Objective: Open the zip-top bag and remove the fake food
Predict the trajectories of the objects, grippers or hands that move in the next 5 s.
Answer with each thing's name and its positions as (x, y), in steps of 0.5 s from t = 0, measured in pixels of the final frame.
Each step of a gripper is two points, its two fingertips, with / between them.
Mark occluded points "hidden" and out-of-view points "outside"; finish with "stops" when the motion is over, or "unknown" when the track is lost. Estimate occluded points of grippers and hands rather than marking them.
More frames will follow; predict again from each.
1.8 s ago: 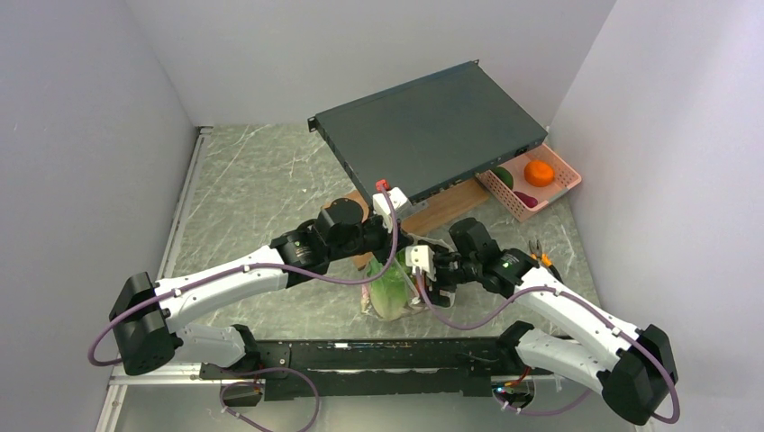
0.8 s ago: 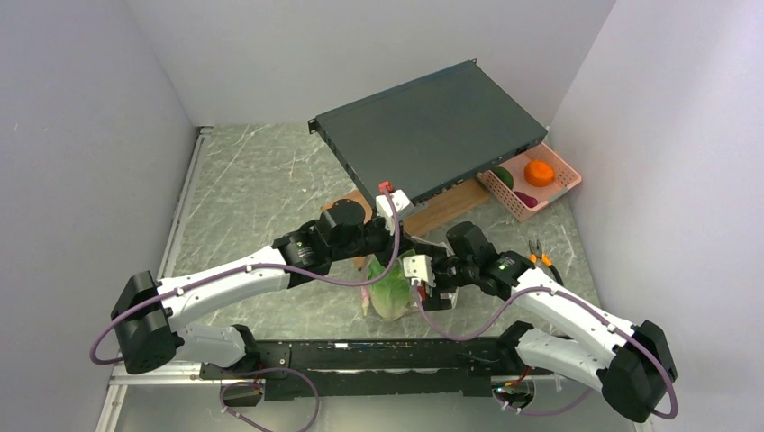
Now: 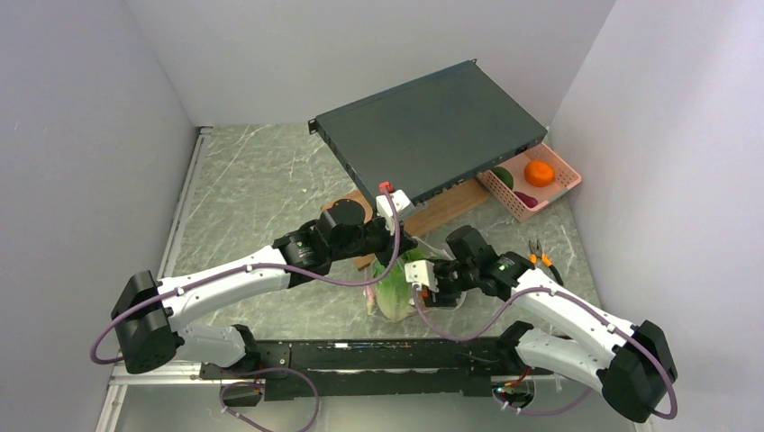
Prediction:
orange-red peach: (424, 291) (419, 282) (421, 280) (425, 273) (432, 261) (442, 245) (452, 232) (460, 225) (467, 222) (475, 219) (483, 215)
green lettuce head: (393, 288) (394, 288) (397, 287) (400, 285) (403, 284) stops
robot's right gripper: (426, 300)/(423, 279) (421, 287)/(419, 265) (421, 283)/(417, 260) (425, 276)/(422, 252) (436, 268)/(435, 244) (444, 249)/(448, 226) (455, 232)/(461, 216) (464, 224)/(472, 212) (471, 220)/(480, 212) (479, 215)/(489, 212) (487, 209)/(498, 212)

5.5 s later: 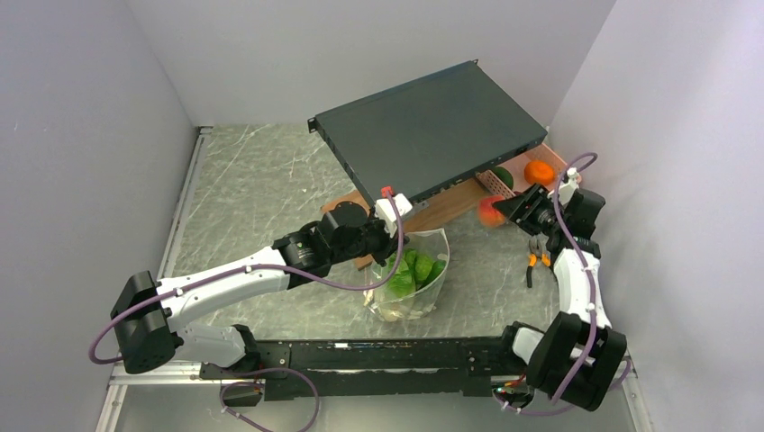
orange-red peach: (492, 211) (505, 193) (518, 177) (525, 171) (527, 172) (528, 176) stops
robot's right gripper: (497, 203)/(507, 212) (510, 185)/(520, 196) (524, 168)/(534, 181) (531, 161)/(541, 174) (531, 163)/(542, 175) (531, 168)/(544, 179) (527, 166)/(548, 183) (526, 166)/(547, 182) (515, 181)/(538, 193) (490, 211)/(512, 209) (477, 236)/(494, 216)

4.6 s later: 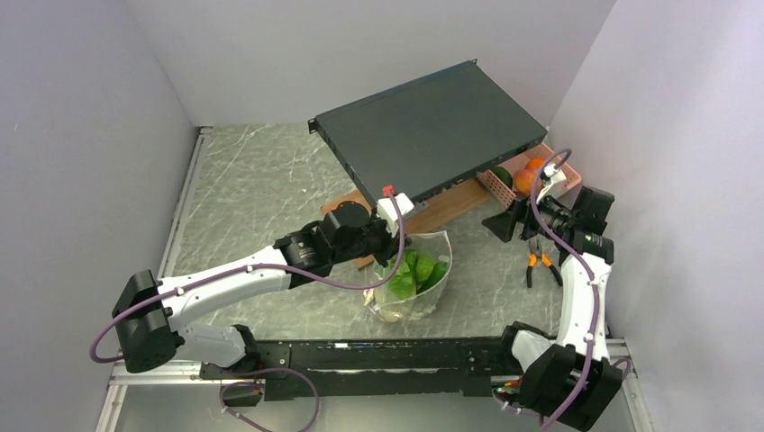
clear zip-top bag: (411, 278) (413, 280) (414, 281) (415, 285) (415, 289) (416, 292) stops
slender green pepper: (433, 277) (434, 282) (435, 285) (439, 293) stops
green lettuce head: (406, 279) (407, 282) (407, 284) (410, 289) (409, 293) (406, 296) (402, 301) stops
robot's left gripper: (411, 242)/(411, 242) (414, 243)/(414, 243) (416, 245)/(416, 245) (424, 248)/(424, 248) (433, 260)/(433, 260) (438, 269)/(438, 269) (447, 278)/(447, 278) (450, 282)/(450, 282) stops
robot's right gripper: (484, 220)/(505, 212) (474, 242)/(490, 219) (461, 258)/(471, 226) (449, 270)/(450, 247) (440, 283)/(439, 270) (452, 287)/(451, 280) (461, 302)/(459, 292) (458, 301)/(455, 288) (453, 297)/(450, 272) stops

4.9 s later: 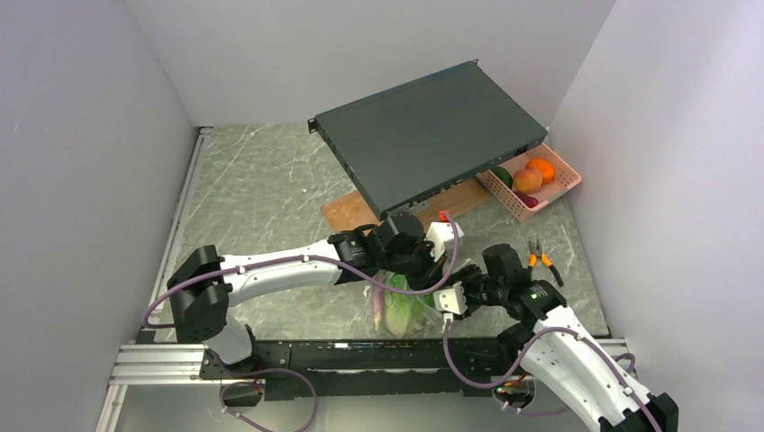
slender green pepper: (438, 296) (438, 294) (440, 289) (443, 286) (447, 282) (451, 276) (466, 267) (482, 252) (491, 231) (500, 211) (519, 199)
green lettuce head: (402, 303) (402, 303) (399, 301) (395, 300) (393, 300) (393, 300) (393, 300) (392, 299) (389, 299) stops
small pink-purple vegetable: (377, 307) (377, 306) (374, 301) (371, 299) (370, 298) (369, 297) (368, 297) stops
robot's left gripper: (445, 286)/(445, 286) (446, 285)/(446, 285) (445, 282)/(445, 282) (438, 278)/(438, 278) (431, 272)/(431, 272) (425, 268)/(425, 268) (421, 264)/(421, 264) stops
robot's right gripper: (451, 294)/(447, 277) (454, 292)/(452, 284) (452, 286)/(450, 278) (457, 291)/(456, 282) (466, 289)/(466, 280) (479, 281)/(480, 272) (496, 279)/(498, 270) (512, 271)/(516, 262) (515, 251)/(521, 244) (514, 227)/(522, 223) (531, 206)/(539, 206)

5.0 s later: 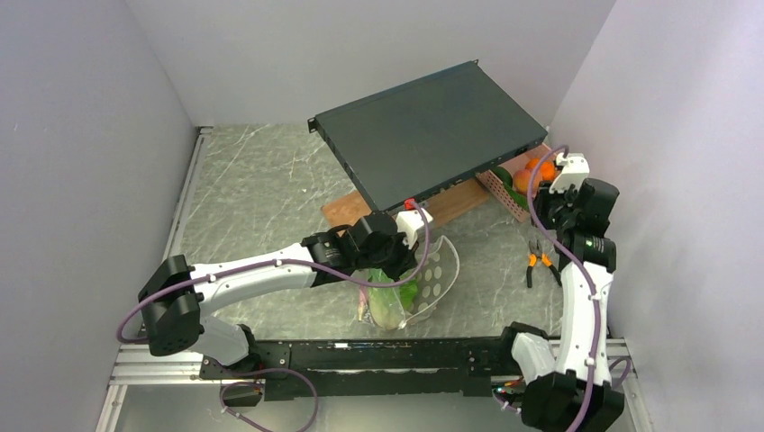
slender green pepper: (521, 198) (522, 181) (525, 171) (525, 165) (516, 164) stops
robot's right gripper: (531, 204)/(539, 204) (535, 184)/(542, 186) (535, 171)/(541, 173) (533, 163)/(538, 166) (525, 160)/(539, 169) (522, 161)/(541, 170) (511, 188)/(529, 194) (490, 211)/(505, 207) (449, 258)/(454, 239) (433, 276)/(433, 264) (428, 284)/(430, 269)

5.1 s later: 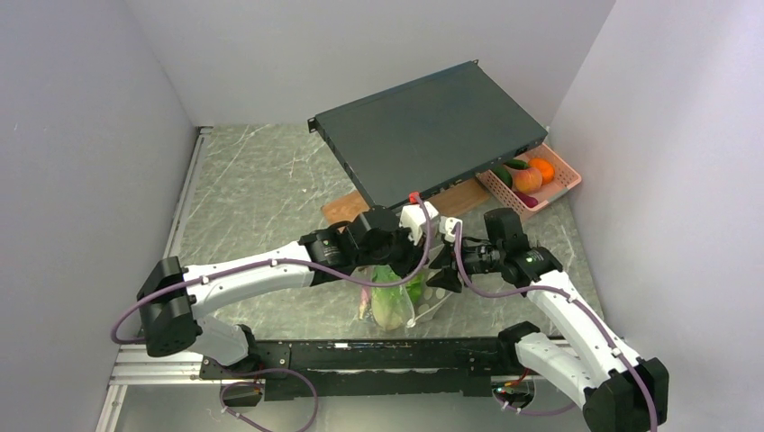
clear zip-top bag: (409, 286) (409, 288) (409, 288) (409, 288) (409, 286) (411, 283) (414, 280) (417, 278) (420, 276) (426, 275) (430, 274)
green lettuce head: (389, 298) (390, 300) (392, 301) (392, 301) (392, 301) (397, 299) (402, 297) (405, 294) (408, 291) (414, 288) (420, 284)
small pink-purple vegetable: (365, 300) (365, 300) (365, 300) (365, 300) (365, 301) (370, 303) (374, 302) (378, 300) (382, 297) (385, 297) (392, 296)
robot's left gripper: (428, 260)/(428, 261) (420, 251)/(432, 266) (401, 262)/(417, 280) (405, 270)/(420, 285) (411, 279)/(411, 279) (422, 269)/(422, 269) (422, 258)/(422, 258) (423, 252)/(423, 252) (422, 257)/(422, 257) (409, 256)/(409, 256) (405, 258)/(407, 260)
robot's right gripper: (427, 283)/(429, 268) (426, 282)/(429, 267) (423, 282)/(427, 267) (420, 282)/(424, 266) (417, 287)/(422, 266) (412, 282)/(420, 258) (406, 279)/(417, 257) (403, 275)/(416, 257) (412, 270)/(412, 270) (419, 266)/(419, 266) (425, 272)/(425, 272)

